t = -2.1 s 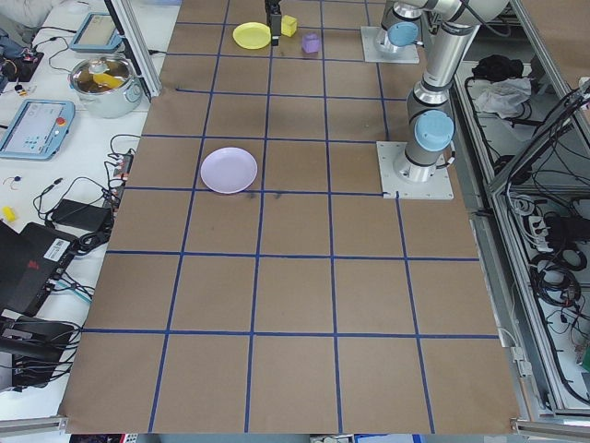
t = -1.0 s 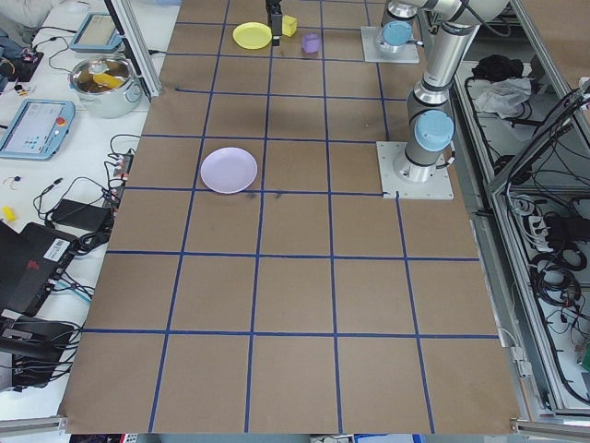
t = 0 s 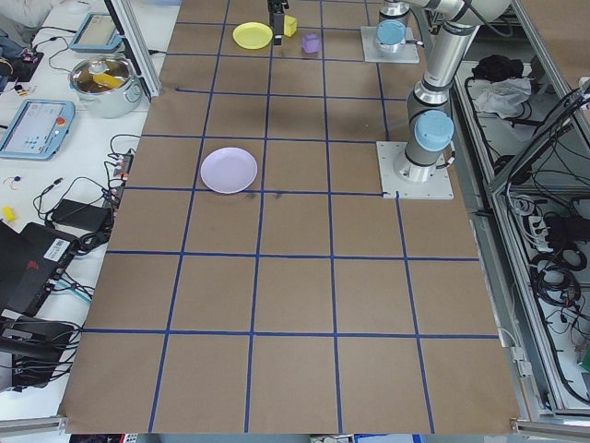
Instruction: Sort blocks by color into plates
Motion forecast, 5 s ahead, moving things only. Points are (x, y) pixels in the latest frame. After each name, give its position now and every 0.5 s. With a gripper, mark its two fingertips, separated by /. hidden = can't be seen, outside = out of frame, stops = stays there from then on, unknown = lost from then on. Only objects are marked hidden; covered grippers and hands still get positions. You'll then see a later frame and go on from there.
yellow block: (289, 26) (289, 26) (289, 26) (288, 26) (287, 24) (286, 23) (283, 22) (267, 17) (253, 15) (252, 24) (251, 32)
right gripper: (288, 8)/(285, 4) (290, 9)/(287, 5) (291, 10)/(289, 6) (293, 11)/(290, 7) (289, 15)/(287, 10) (286, 18)/(285, 13) (281, 21)/(280, 15) (264, 18)/(263, 12) (251, 16)/(251, 11) (261, 20)/(260, 14) (270, 23)/(269, 17)

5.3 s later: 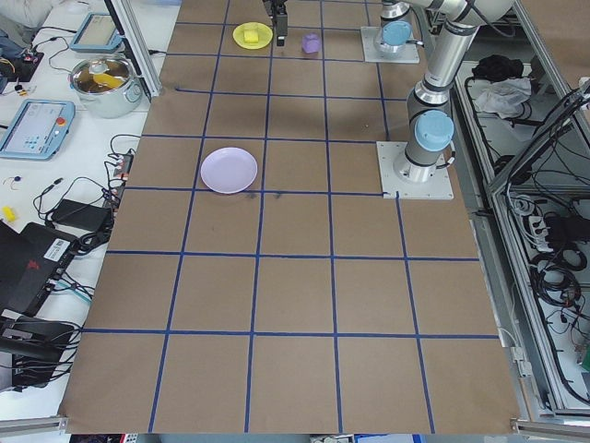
purple block: (311, 43) (311, 43) (311, 43) (311, 43) (310, 43) (310, 42) (309, 42) (300, 40) (292, 42) (292, 68) (292, 94)
right gripper: (275, 25)/(274, 18) (290, 32)/(289, 26) (305, 39)/(304, 33) (310, 41)/(309, 35) (311, 42)/(310, 36) (311, 43)/(309, 37) (311, 43)/(309, 38) (301, 40)/(300, 35) (292, 42)/(291, 37) (292, 69)/(292, 63) (292, 95)/(292, 88)

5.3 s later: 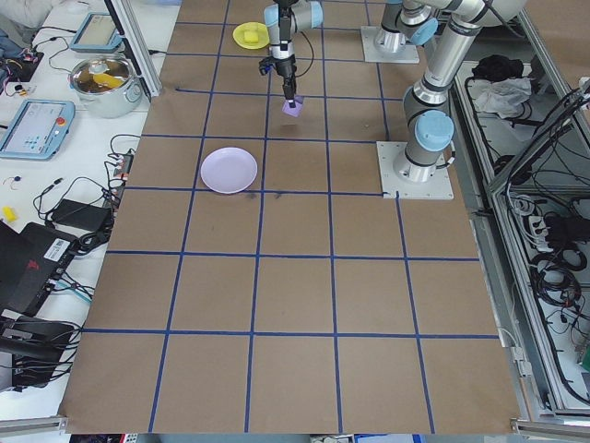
purple block: (292, 107) (285, 118) (283, 120) (283, 120) (283, 120) (283, 120) (283, 120) (283, 120) (283, 120) (285, 123) (264, 128)
left gripper: (284, 51)/(284, 45) (284, 52)/(284, 46) (277, 61)/(277, 55) (269, 73)/(268, 67) (271, 90)/(271, 83) (276, 108)/(276, 100) (282, 126)/(281, 116) (283, 129)/(282, 119) (283, 130)/(282, 120) (286, 127)/(285, 120) (265, 131)/(264, 125)
right gripper: (292, 108)/(292, 102) (282, 97)/(282, 90) outside outside outside outside outside outside outside outside outside

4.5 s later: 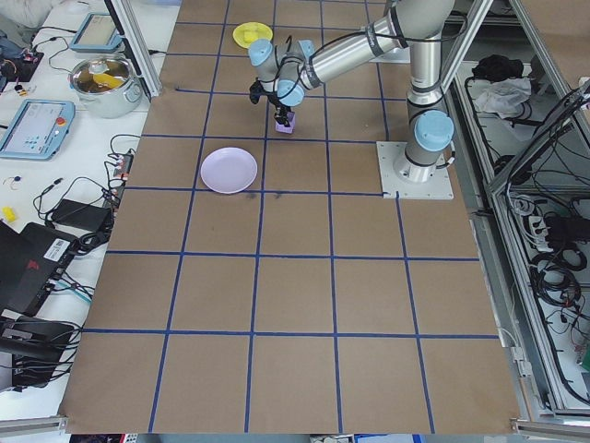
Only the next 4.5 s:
purple block: (285, 123) (263, 128) (245, 135) (237, 147) (233, 156) (236, 160) (238, 163) stops
left gripper: (286, 126)/(285, 120) (264, 131)/(263, 125) (246, 138)/(245, 132) (238, 151)/(238, 144) (233, 158)/(233, 151) (234, 153)/(233, 146) (234, 149)/(232, 141) (246, 122)/(244, 114) (271, 69)/(271, 63) (283, 51)/(283, 46)

